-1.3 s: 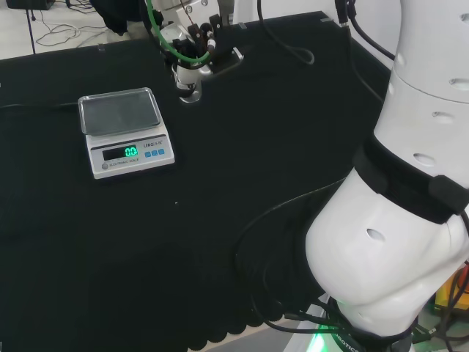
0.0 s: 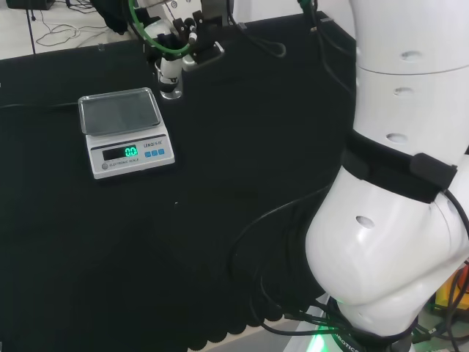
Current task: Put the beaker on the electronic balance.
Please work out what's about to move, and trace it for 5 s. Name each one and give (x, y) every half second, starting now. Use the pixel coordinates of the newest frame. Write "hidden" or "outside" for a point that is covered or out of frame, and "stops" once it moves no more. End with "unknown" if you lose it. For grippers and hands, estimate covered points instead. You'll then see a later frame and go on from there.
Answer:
clear glass beaker: (169, 79) (156, 74) (150, 78) (146, 86) (145, 91) (142, 90) (133, 83) (136, 95) (132, 96) (125, 86) (119, 78)
robot's hand: (161, 79) (149, 73) (135, 76) (132, 89) (138, 92) (135, 92) (125, 83) (128, 96) (124, 97) (120, 101) (107, 73)

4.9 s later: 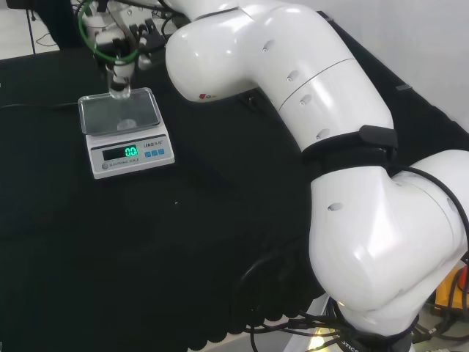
clear glass beaker: (119, 78) (118, 77) (117, 77) (120, 93) (126, 106) stops
robot's hand: (110, 81) (108, 76) (108, 77) (113, 98) (119, 116) (115, 119) (105, 111) (95, 80) (114, 64) (148, 68) (191, 63)

